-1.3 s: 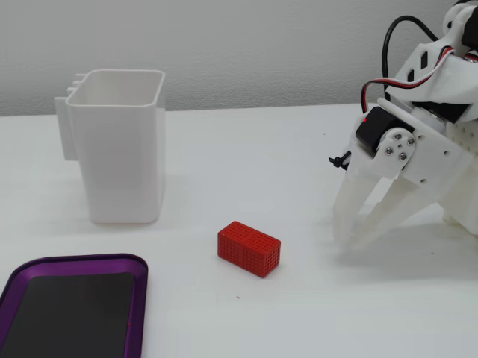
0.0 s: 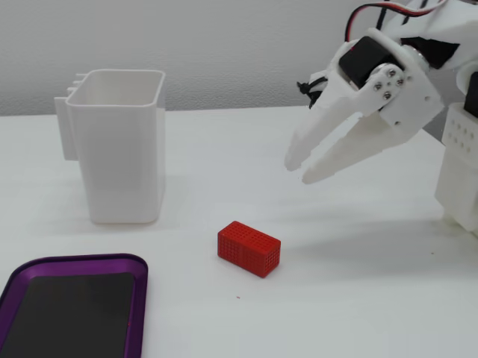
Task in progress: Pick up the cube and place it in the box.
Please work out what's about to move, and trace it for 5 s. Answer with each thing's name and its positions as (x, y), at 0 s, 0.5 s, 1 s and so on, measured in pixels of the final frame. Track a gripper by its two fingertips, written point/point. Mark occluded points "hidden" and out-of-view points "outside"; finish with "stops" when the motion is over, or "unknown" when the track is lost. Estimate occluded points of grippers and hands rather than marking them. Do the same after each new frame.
red block: (249, 249) (249, 249) (249, 249) (242, 223) (220, 205) (135, 215) (49, 225) (37, 278) (32, 305) stops
white robot gripper: (290, 169)/(305, 181) (220, 225)/(270, 210) (225, 263)/(269, 233) (215, 232)/(261, 216) (191, 209)/(237, 206) (107, 211)/(146, 227) (24, 213)/(56, 249) (14, 215)/(55, 254) outside outside outside

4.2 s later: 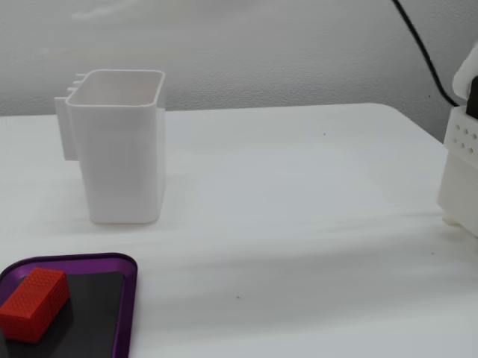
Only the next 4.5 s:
white robot gripper: outside outside outside (323, 243)/(353, 253) (330, 244)/(353, 253) (338, 246)/(353, 253) (344, 247)/(353, 253) stops

